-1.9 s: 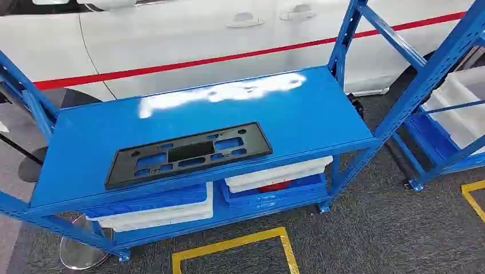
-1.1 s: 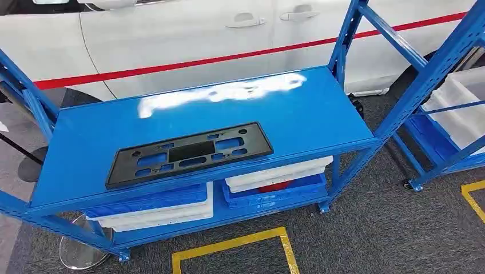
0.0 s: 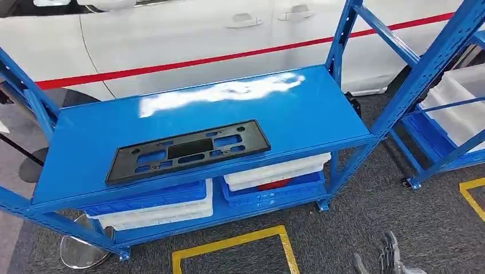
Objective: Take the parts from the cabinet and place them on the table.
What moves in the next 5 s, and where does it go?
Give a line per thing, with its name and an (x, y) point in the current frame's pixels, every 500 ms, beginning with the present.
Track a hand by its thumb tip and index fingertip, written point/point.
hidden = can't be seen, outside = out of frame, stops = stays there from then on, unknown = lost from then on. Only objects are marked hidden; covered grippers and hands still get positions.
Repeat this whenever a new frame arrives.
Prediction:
black plastic license plate holder: (189, 152) (202, 150) (195, 148) (200, 148) (205, 147) (211, 147) (198, 153) (209, 159) (194, 170) (201, 181) (200, 186)
right robot hand: (356, 254)/(390, 232) (338, 232)/(386, 193) (293, 205)/(332, 151) (269, 215)/(287, 176) (245, 226)/(242, 201) (221, 236)/(197, 226) (214, 182)/(197, 208) (216, 206)/(196, 202) (199, 207)/(174, 197) (188, 211)/(164, 197) (183, 212)/(158, 195)

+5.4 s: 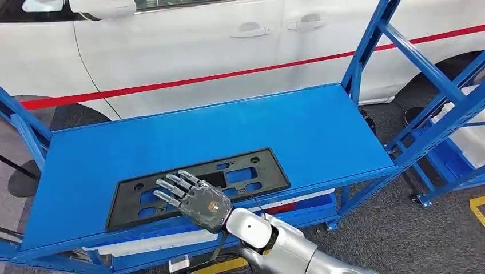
black plastic license plate holder: (198, 189) (197, 188) (196, 187) (189, 186) (195, 180) (159, 136) (185, 137) (364, 135) (366, 149) (379, 155) (383, 155)
right robot hand: (180, 212)/(154, 192) (185, 206)/(164, 182) (189, 199)/(173, 171) (202, 192)/(193, 171) (214, 185)/(207, 169) (221, 165)/(215, 135) (266, 174)/(271, 140) (267, 185)/(292, 168) (276, 206)/(301, 189) (289, 214)/(317, 198) (293, 212)/(321, 198)

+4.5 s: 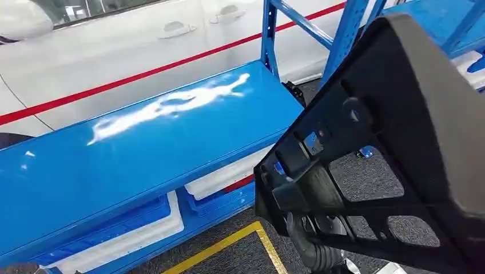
black plastic license plate holder: (379, 155) (383, 155) (393, 168) (403, 180) (409, 190) (409, 192) (409, 190) (409, 184) (407, 173) (403, 164) (394, 175)
right robot hand: (289, 214)/(317, 198) (293, 212)/(321, 198) (316, 214)/(347, 202) (338, 217)/(371, 206) (350, 221)/(383, 212) (350, 225)/(384, 215) (349, 228)/(383, 215) (347, 228)/(380, 215) (337, 222)/(365, 207) (326, 216)/(351, 201) (329, 224)/(353, 199)

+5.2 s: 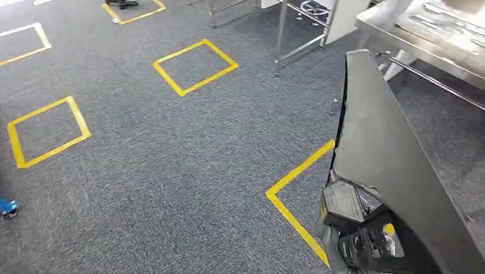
black plastic license plate holder: (390, 182) (292, 185) (279, 188) (273, 182) (270, 179) (268, 178) (271, 178) (278, 177) (285, 173) (293, 168) (308, 160)
right robot hand: (330, 229)/(355, 198) (322, 246)/(327, 230) (312, 246)/(318, 229) (308, 244)/(315, 226) (307, 244)/(314, 225) (307, 244)/(313, 225) (309, 243)/(316, 224) (314, 241)/(321, 222) (318, 240)/(326, 222) (321, 239)/(330, 222) (325, 232)/(339, 218)

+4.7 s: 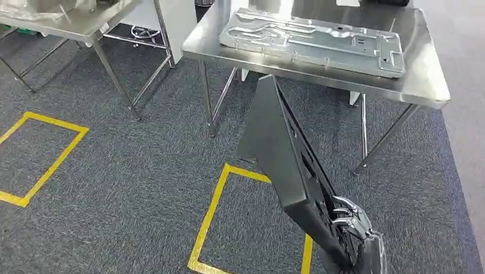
black plastic license plate holder: (296, 167) (316, 156) (332, 148) (334, 146) (341, 143) (337, 139) (352, 127) (380, 122) (399, 124) (387, 130) (373, 145)
right robot hand: (322, 238)/(332, 222) (327, 227)/(344, 215) (332, 219)/(354, 210) (336, 218)/(358, 208) (337, 216)/(361, 208) (341, 213)/(362, 206) (363, 212)/(384, 200) (395, 191)/(410, 175) (415, 159)/(421, 142) (399, 146)/(397, 126) (377, 151)/(374, 121)

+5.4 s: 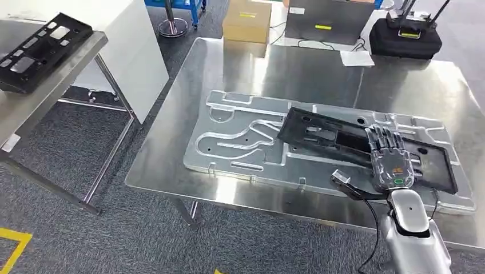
black plastic license plate holder: (367, 149) (361, 149) (361, 150) (352, 135) (338, 114) (341, 101) (355, 92) (377, 85) (400, 77) (438, 80) (464, 87)
right robot hand: (375, 155)/(368, 128) (358, 168)/(377, 114) (341, 180)/(422, 119) (412, 242)/(459, 184) (442, 268)/(467, 208) outside outside outside outside outside outside

